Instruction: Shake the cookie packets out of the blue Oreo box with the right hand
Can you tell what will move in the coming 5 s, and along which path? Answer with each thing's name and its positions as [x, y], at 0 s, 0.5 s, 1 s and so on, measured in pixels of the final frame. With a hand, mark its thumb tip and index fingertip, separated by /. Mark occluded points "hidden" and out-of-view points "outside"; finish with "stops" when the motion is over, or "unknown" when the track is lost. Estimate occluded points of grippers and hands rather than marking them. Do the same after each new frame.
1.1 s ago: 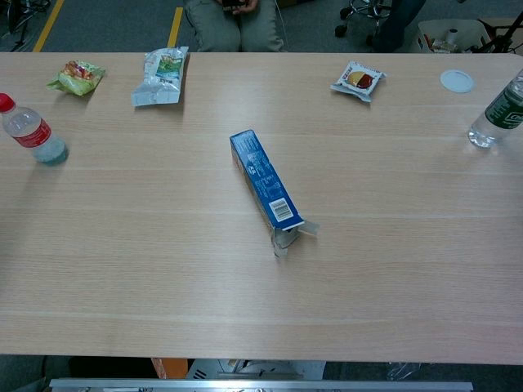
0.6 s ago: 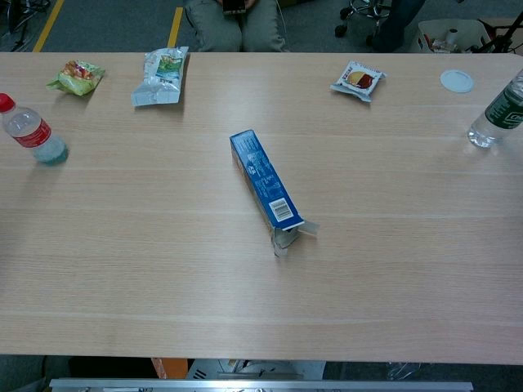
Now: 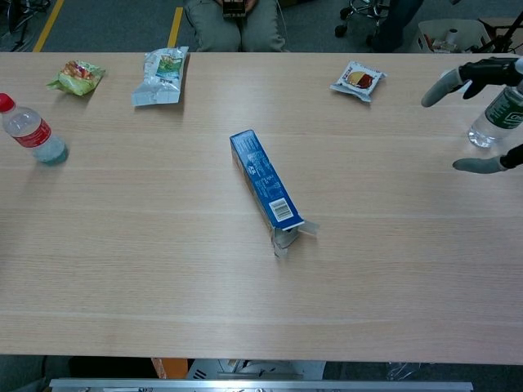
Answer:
blue Oreo box: [266, 186] [266, 186] [266, 186] [266, 186] [266, 186] [278, 189] [305, 195] [324, 198] [324, 198] [323, 198] [326, 176]
five-fingered robot hand: [454, 165]/[423, 104] [341, 139]/[293, 106] [272, 154]/[233, 136] [234, 181]/[203, 165] [220, 189]/[195, 174] [243, 190]/[220, 175] [304, 187]/[278, 168] [358, 204]/[326, 169] [375, 206]/[342, 158] [373, 198]/[358, 169] [377, 169]/[363, 139]

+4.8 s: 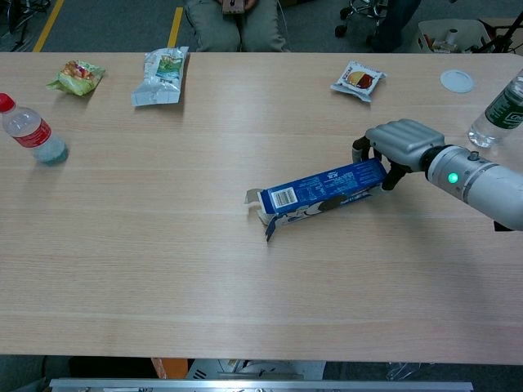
blue Oreo box: [320, 193] [335, 151] [330, 139] [363, 147] [371, 133] [382, 127] [375, 96] [345, 59] [270, 106] [265, 147] [289, 159]
small blue cookie packet: hidden hidden hidden hidden hidden [341, 172] [332, 156] [329, 132] stops
five-fingered robot hand: [369, 191]/[357, 163] [389, 136]/[373, 101] [385, 124]/[368, 91] [413, 127]/[391, 97] [420, 114]/[398, 83] [420, 109]/[396, 78] [405, 83]/[382, 48] [379, 54]/[356, 12] [295, 109]/[273, 65] [286, 151]/[265, 114] [321, 171]/[286, 121]

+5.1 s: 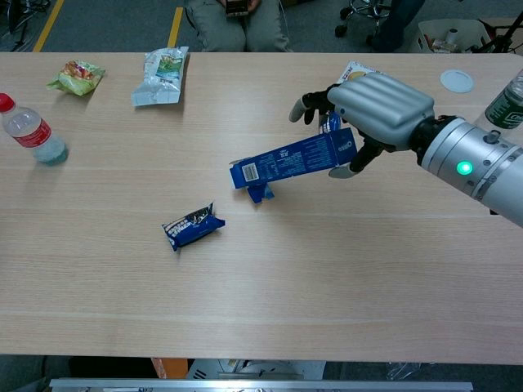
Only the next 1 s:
blue Oreo box: [294, 160] [336, 171] [336, 171]
five-fingered robot hand: [330, 174]/[292, 120] [373, 157]/[326, 63] [501, 140]/[501, 20]

